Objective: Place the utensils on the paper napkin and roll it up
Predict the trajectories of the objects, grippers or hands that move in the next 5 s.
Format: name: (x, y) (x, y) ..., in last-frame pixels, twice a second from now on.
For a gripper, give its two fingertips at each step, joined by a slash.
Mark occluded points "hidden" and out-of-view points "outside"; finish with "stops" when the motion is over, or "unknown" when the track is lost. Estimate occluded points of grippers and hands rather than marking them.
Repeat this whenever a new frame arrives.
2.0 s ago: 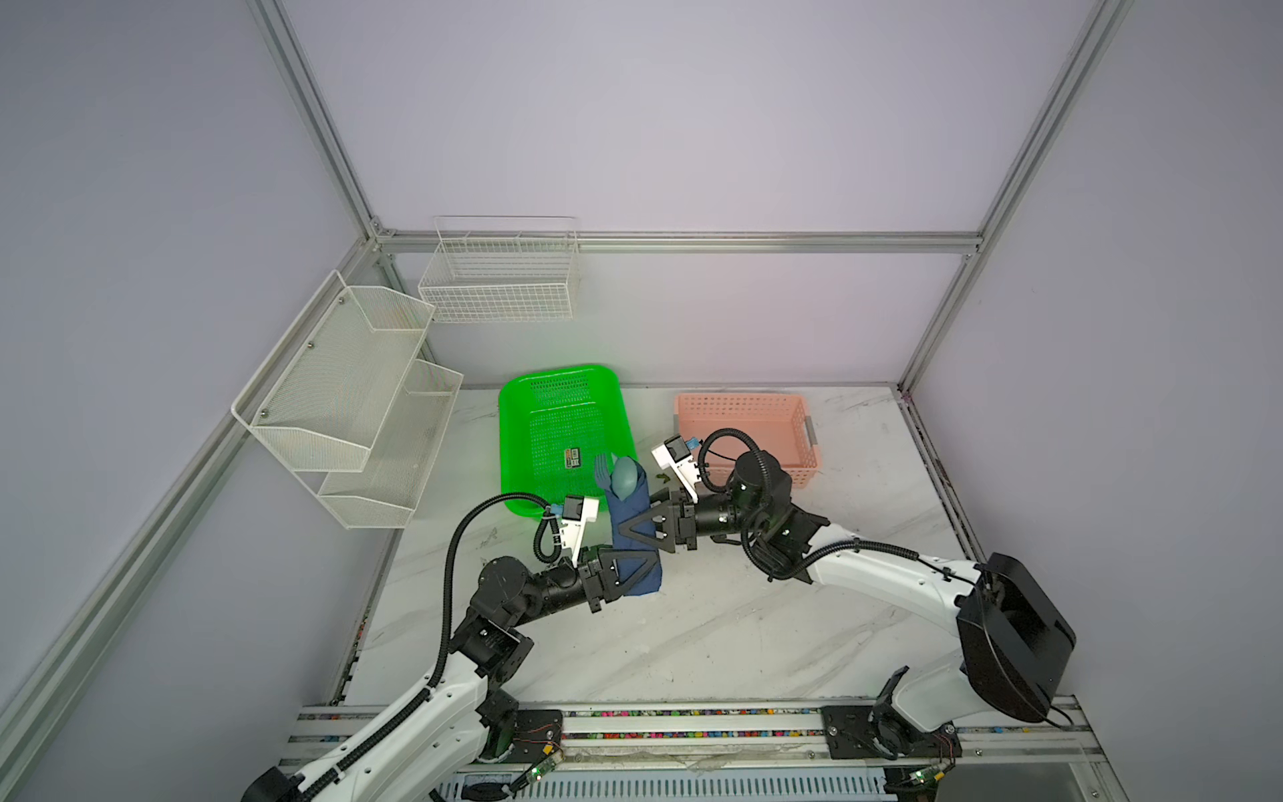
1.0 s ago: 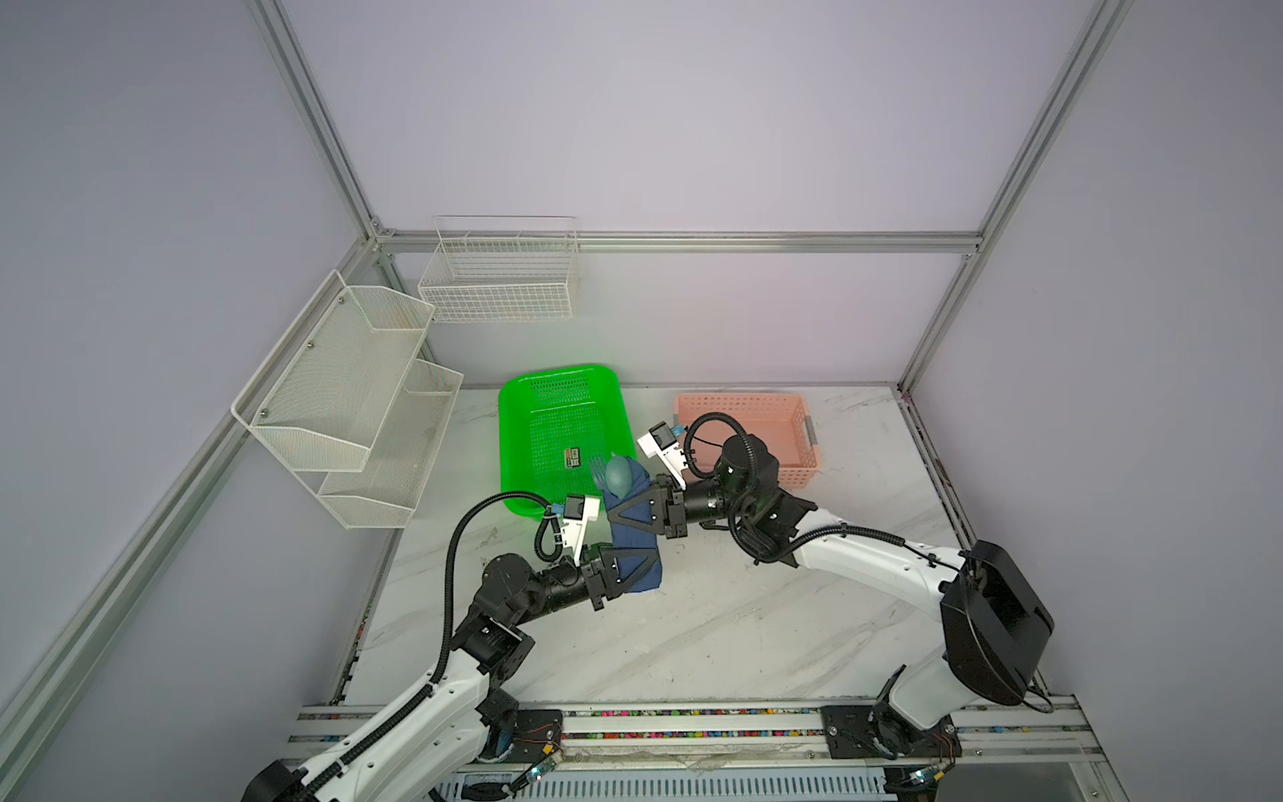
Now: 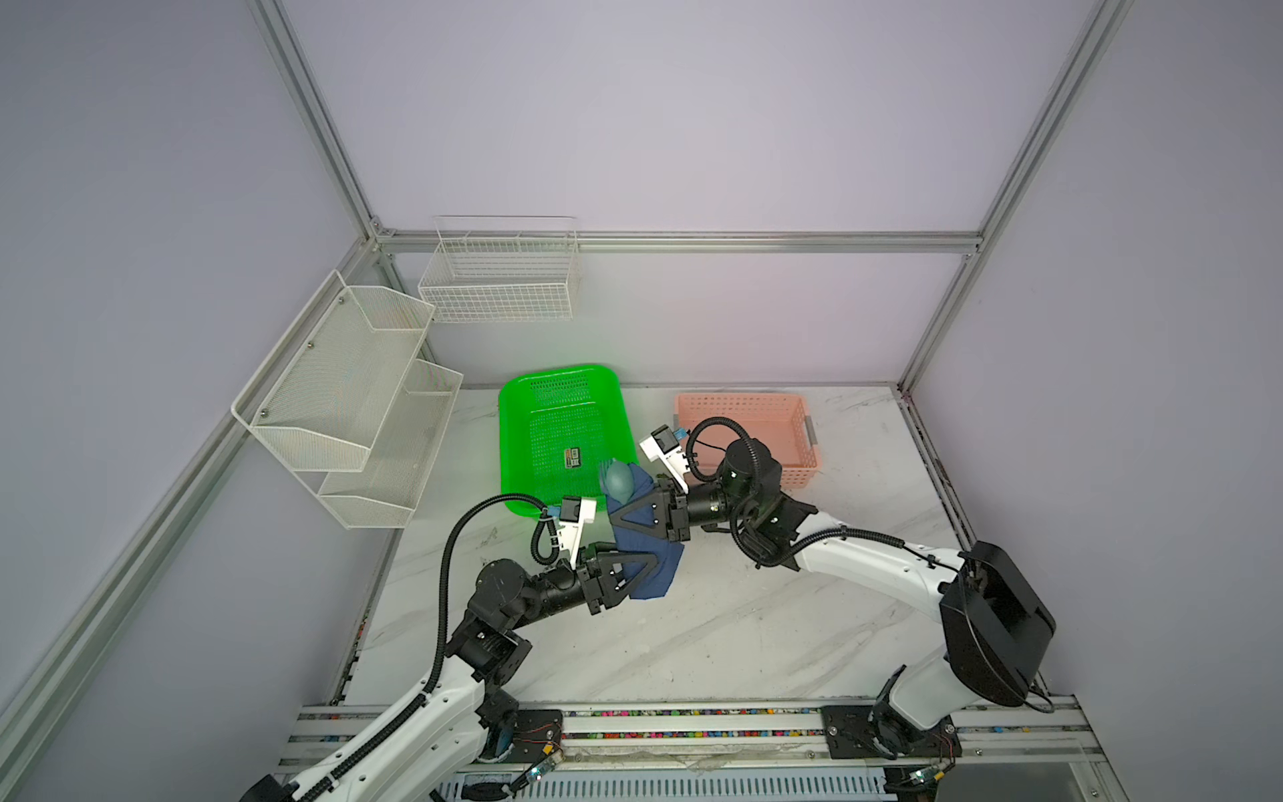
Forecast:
robot's left gripper: (652, 551)/(656, 559) (653, 540)/(657, 549) (661, 534)/(662, 536) (660, 535)/(660, 537) (658, 534)/(658, 536) (659, 533)/(660, 535) (664, 539)/(665, 541) (671, 538)/(671, 540) stops
robot's right gripper: (611, 519)/(611, 517) (615, 515)/(615, 513) (615, 513)/(614, 511) (614, 520)/(612, 510) (652, 504)/(653, 483) (652, 503)/(655, 493) (647, 510)/(647, 501) (643, 514)/(642, 504) (637, 511)/(636, 509) (637, 510)/(636, 507) (649, 506)/(651, 488)

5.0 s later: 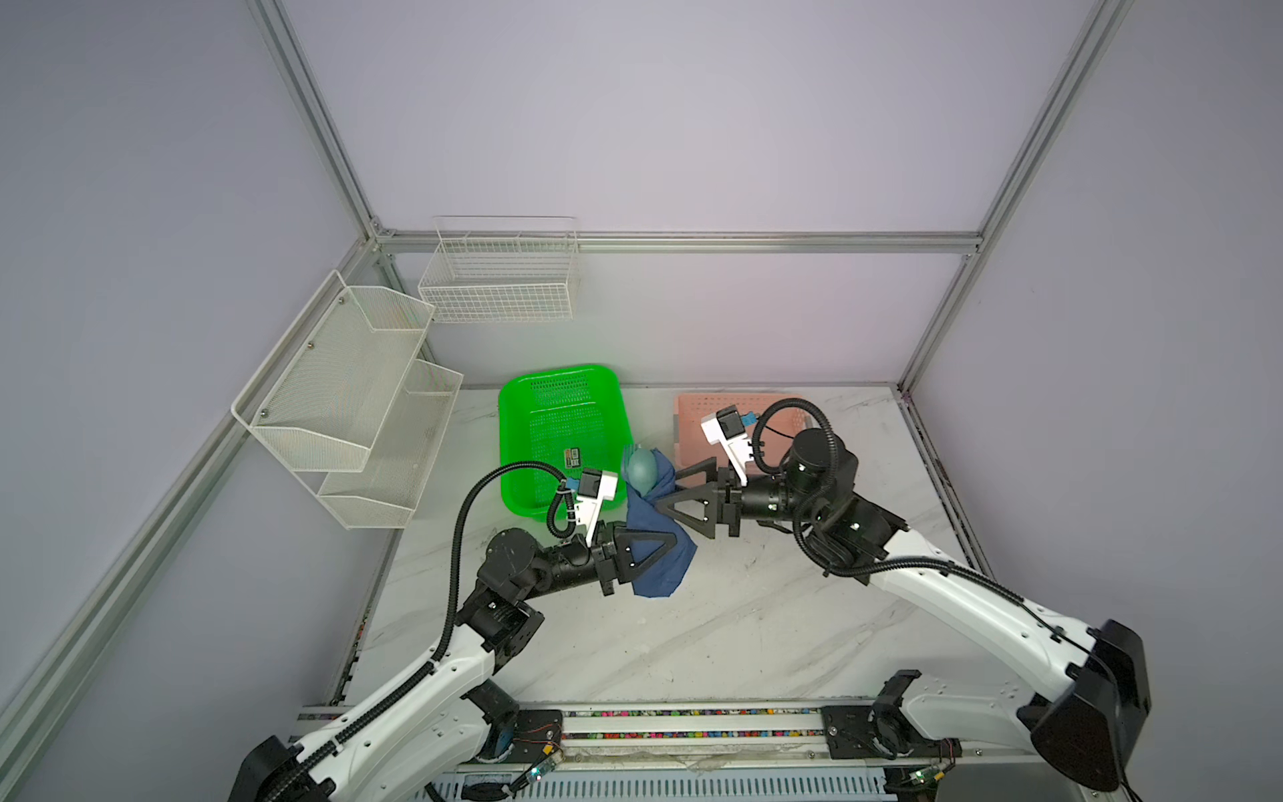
dark blue paper napkin: (658, 525) (647, 512) (641, 507) stops
teal spoon: (648, 507) (637, 497) (633, 495) (629, 492) (628, 491) (631, 492) (632, 491) (628, 489) (626, 491) stops
teal fork: (644, 509) (634, 499) (629, 495) (625, 492) (623, 491) (627, 492) (628, 491) (624, 489) hidden hidden hidden
robot's left gripper: (674, 536)/(674, 538) (665, 521)/(666, 523) (661, 515)/(662, 516) stops
robot's right gripper: (658, 504)/(662, 483) (689, 538)/(696, 507) (651, 566)/(661, 533) (646, 555)/(658, 524) (644, 548)/(660, 520) (644, 545)/(658, 520) (643, 544)/(654, 525) (641, 543)/(655, 520) (640, 557)/(647, 538) (640, 553)/(641, 547) (641, 559)/(641, 554)

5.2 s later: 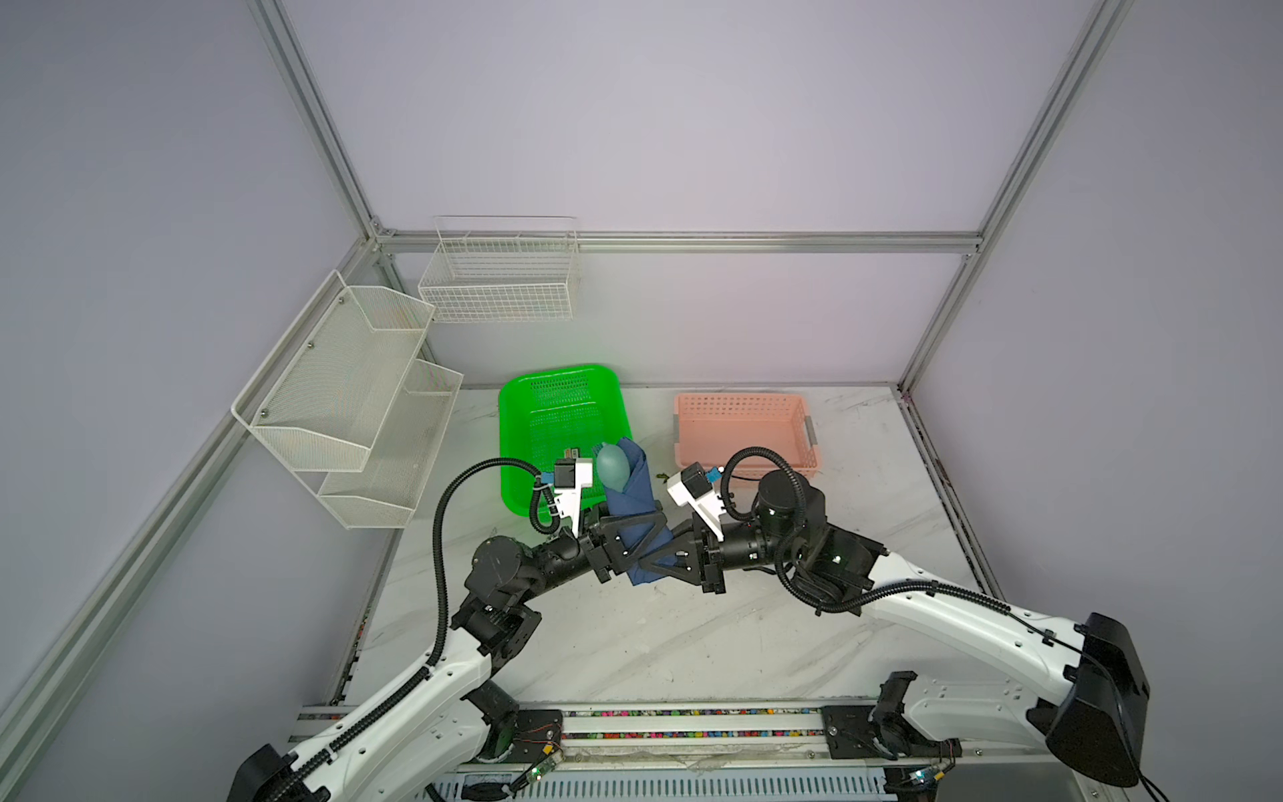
dark blue paper napkin: (638, 513) (636, 522) (635, 527) (631, 526) (625, 522) (620, 518) (619, 517) (621, 517) (612, 514) stops
teal spoon: (628, 501) (624, 511) (622, 516) (613, 514) (608, 510) (606, 508) (605, 506) (605, 505) (597, 504) stops
robot's left gripper: (660, 506)/(665, 517) (651, 496)/(658, 509) (652, 500)/(654, 503) (644, 496)/(645, 499) (630, 488)/(633, 490) (624, 486)/(628, 488) (627, 485)/(631, 486) (629, 483)/(632, 485) (612, 484)/(616, 484) stops
robot's right gripper: (641, 562)/(641, 557) (642, 567)/(642, 562) (644, 573)/(645, 568) (649, 577)/(654, 549) (687, 548)/(707, 500) (639, 565)/(657, 522) (624, 566)/(640, 527) (620, 561)/(639, 519) (639, 552)/(665, 504) (610, 574)/(634, 528) (599, 573)/(622, 527)

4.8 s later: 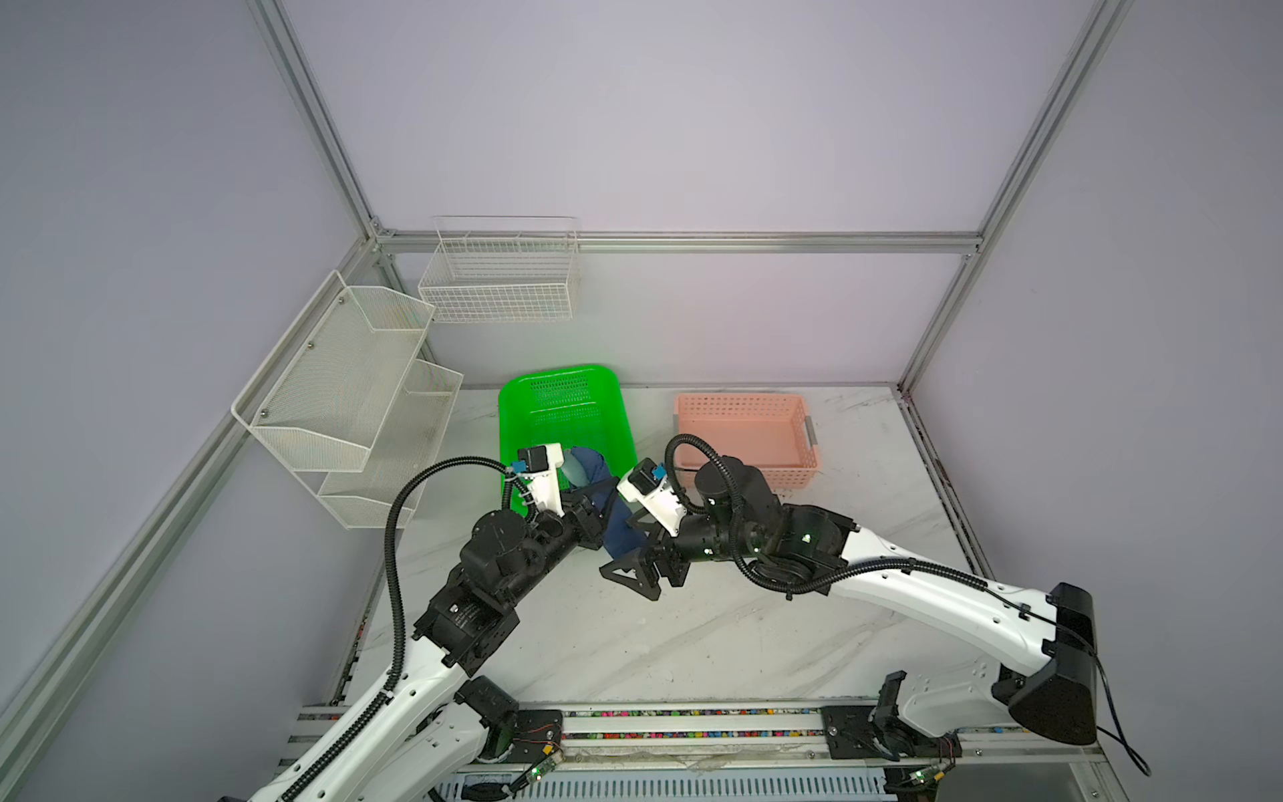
robot's right gripper: (602, 573)/(626, 526) (597, 570)/(619, 526) (602, 557)/(621, 517) (601, 560)/(619, 518) (647, 532)/(677, 485) (615, 566)/(635, 521) (604, 568)/(622, 525) (599, 562)/(619, 518) (598, 558)/(619, 515) (599, 545)/(613, 516) (601, 532)/(605, 520)

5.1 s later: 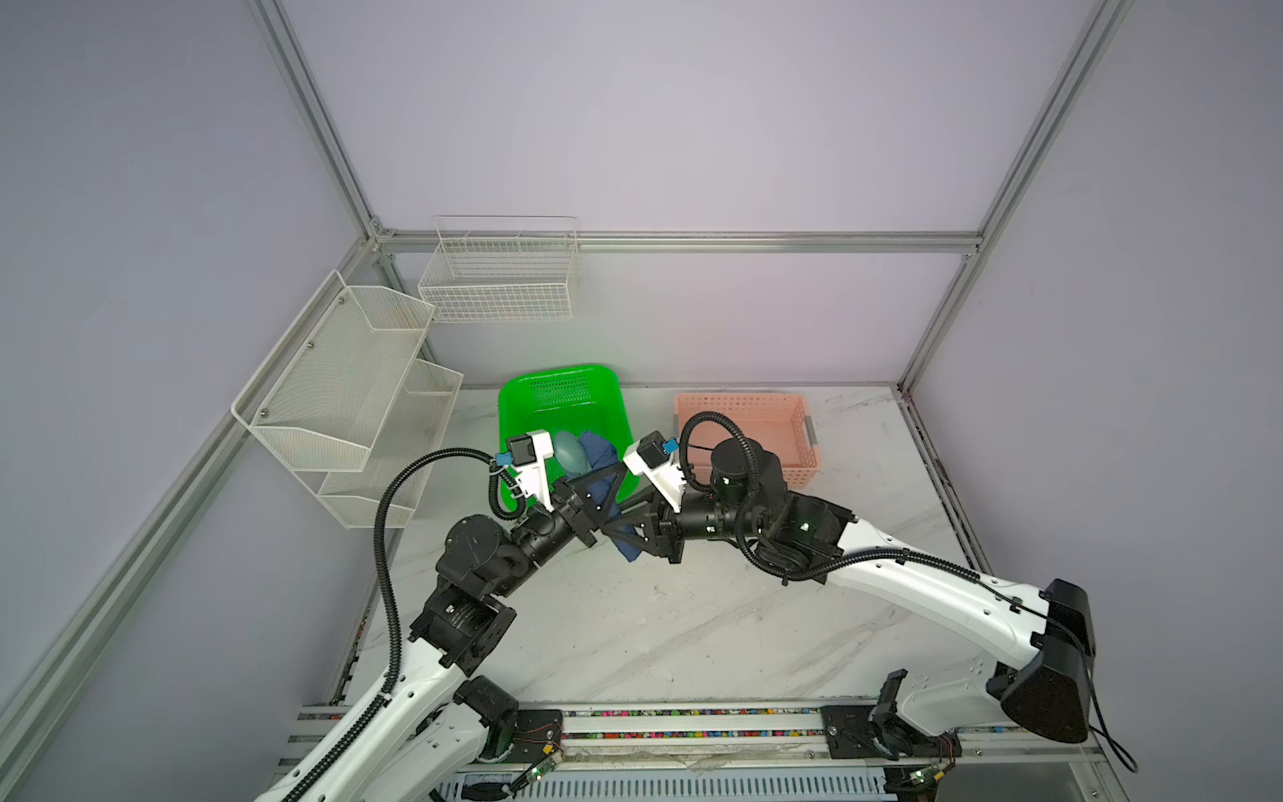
dark blue paper napkin: (611, 497) (617, 503) (631, 489) (628, 488) (628, 485) (631, 483) (620, 467) (595, 431) (602, 440) (609, 450) (608, 455)
teal spoon: (595, 487) (603, 492) (620, 477) (618, 474) (618, 471) (622, 470) (613, 453) (589, 415) (598, 428) (606, 441) (606, 447)
robot's left gripper: (624, 466)/(626, 467) (622, 465)/(631, 471) (610, 474)/(629, 486) (639, 480)/(652, 492) (635, 490)/(644, 499) (634, 488)/(637, 490) (633, 485)/(635, 487) (598, 432)/(601, 431) (606, 452)/(608, 450) stops
robot's right gripper: (600, 531)/(605, 519) (610, 534)/(613, 525) (625, 520)/(628, 512) (622, 520)/(623, 513) (623, 511)/(625, 504) (625, 511)/(627, 504) (642, 523)/(657, 489) (680, 494)/(703, 463) (677, 501)/(700, 472) (659, 507)/(681, 479) (658, 502)/(677, 474)

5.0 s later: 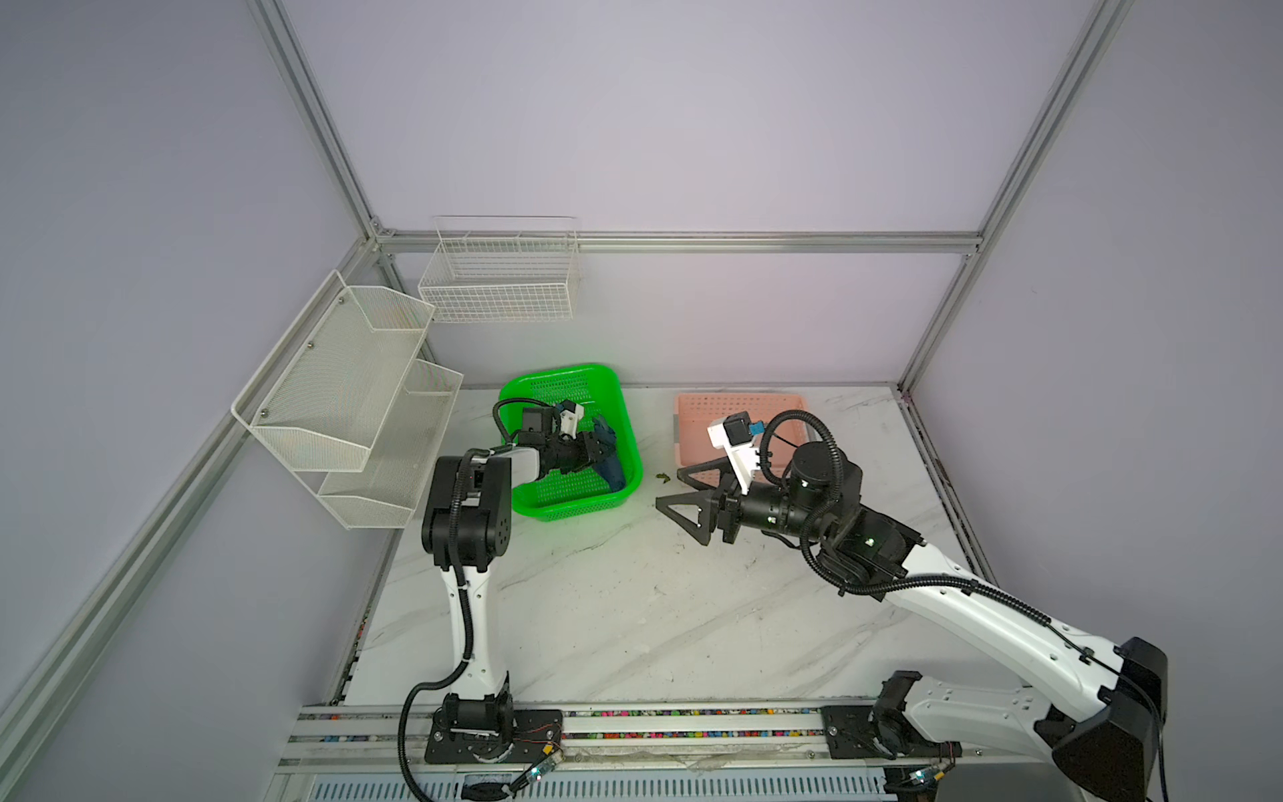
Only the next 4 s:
robot's left gripper: (603, 453)/(615, 447) (590, 450)/(612, 441) (583, 439)/(605, 432) (592, 438)/(613, 432) (507, 407)/(550, 401) (444, 541)/(498, 519) (454, 522)/(504, 502) (474, 508)/(527, 496) (470, 494)/(520, 483)
robot's right gripper: (658, 502)/(677, 474) (662, 500)/(679, 472) (667, 499)/(683, 470) (666, 493)/(684, 467) (778, 435)/(830, 441) (856, 494)/(909, 517) (846, 480)/(895, 502) (816, 492)/(866, 500) (835, 453)/(883, 466)

